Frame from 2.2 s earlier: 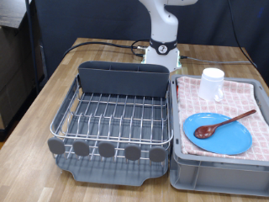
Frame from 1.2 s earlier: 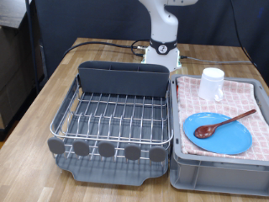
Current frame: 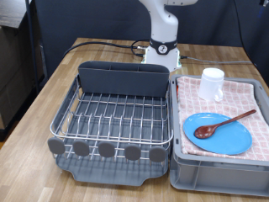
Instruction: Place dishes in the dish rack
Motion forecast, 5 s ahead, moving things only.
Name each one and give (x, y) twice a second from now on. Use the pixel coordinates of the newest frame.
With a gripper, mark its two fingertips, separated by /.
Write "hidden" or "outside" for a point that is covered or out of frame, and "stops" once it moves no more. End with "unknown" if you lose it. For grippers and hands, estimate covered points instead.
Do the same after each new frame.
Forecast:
gripper: outside/(258, 5) (234, 14)/(267, 21) (228, 41)/(260, 51) (229, 49)/(261, 61) (229, 69)/(259, 81) (226, 87)/(255, 99) (225, 97)/(253, 111) (223, 105)/(250, 120) (217, 111)/(243, 126) (214, 117)/(239, 131) (218, 119)/(234, 128)

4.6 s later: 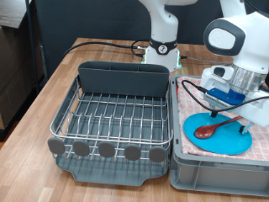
brown wooden spoon: (225, 124) (225, 124) (226, 123) (226, 109) (226, 94) (216, 81) (199, 72) (193, 63) (184, 50) (172, 47) (165, 48)
gripper: (213, 117)/(239, 131) (220, 120)/(231, 127) (226, 122)/(229, 124) (229, 113)/(232, 114) (227, 90)/(230, 92) (215, 83)/(217, 85) (197, 71)/(198, 73) (190, 66)/(191, 67) (182, 52)/(182, 53) (170, 48)/(170, 50) (162, 51)/(162, 52)

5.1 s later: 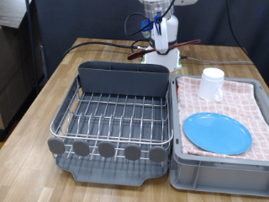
brown wooden spoon: (164, 49) (157, 50) (151, 51) (143, 56) (138, 64) (135, 73) stops
gripper: (162, 50)/(163, 51) (163, 47)/(163, 48) (153, 50)/(153, 51) (143, 59)/(142, 60) (138, 64)/(138, 64) (137, 61)/(135, 69) (138, 57)/(134, 70) (145, 48)/(142, 60) (154, 36)/(157, 50) (155, 45)/(163, 57) (174, 52)/(191, 66)

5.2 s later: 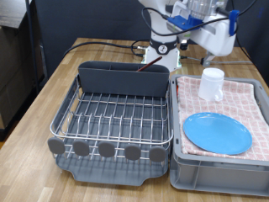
blue plate: (217, 133) (217, 133) (217, 133) (217, 133) (217, 133) (217, 133) (217, 133) (217, 133) (217, 133) (221, 134) (225, 135)
gripper: (184, 50)/(202, 64) (200, 52)/(223, 64) (199, 72)/(222, 81) (197, 80)/(221, 87) (194, 89)/(218, 96) (193, 97)/(215, 104) (192, 103)/(213, 110) (192, 108)/(213, 114) (192, 111)/(214, 116) (194, 112)/(214, 116) (201, 115)/(209, 116)

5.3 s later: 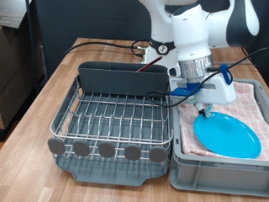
blue plate: (227, 136) (222, 132) (217, 128) (212, 121) (204, 104) (196, 88) (166, 78) (136, 68) (112, 57) (98, 46) (83, 44)
gripper: (204, 115)/(206, 116) (203, 116)/(204, 116) (199, 110)/(200, 110) (193, 95)/(193, 95) (189, 79)/(190, 79) (183, 59)/(184, 59) (176, 50)/(177, 50) (132, 35)/(132, 35) (111, 29)/(111, 30) (95, 12)/(96, 12) (78, 8)/(78, 8)

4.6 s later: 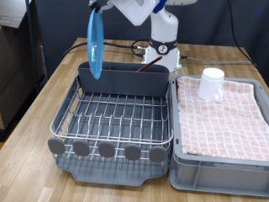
blue plate: (95, 43) (79, 45) (75, 61) (78, 69) (77, 84) (81, 97) (82, 103) (78, 106) stops
gripper: (92, 9)/(92, 9) (75, 10)/(75, 10) (69, 28)/(70, 29) (72, 37)/(72, 37) (70, 54)/(71, 54) (74, 69)/(74, 69) (77, 75)/(77, 75) (76, 74)/(82, 79) (76, 75)/(100, 85) (75, 69)/(103, 79) (73, 51)/(102, 63)

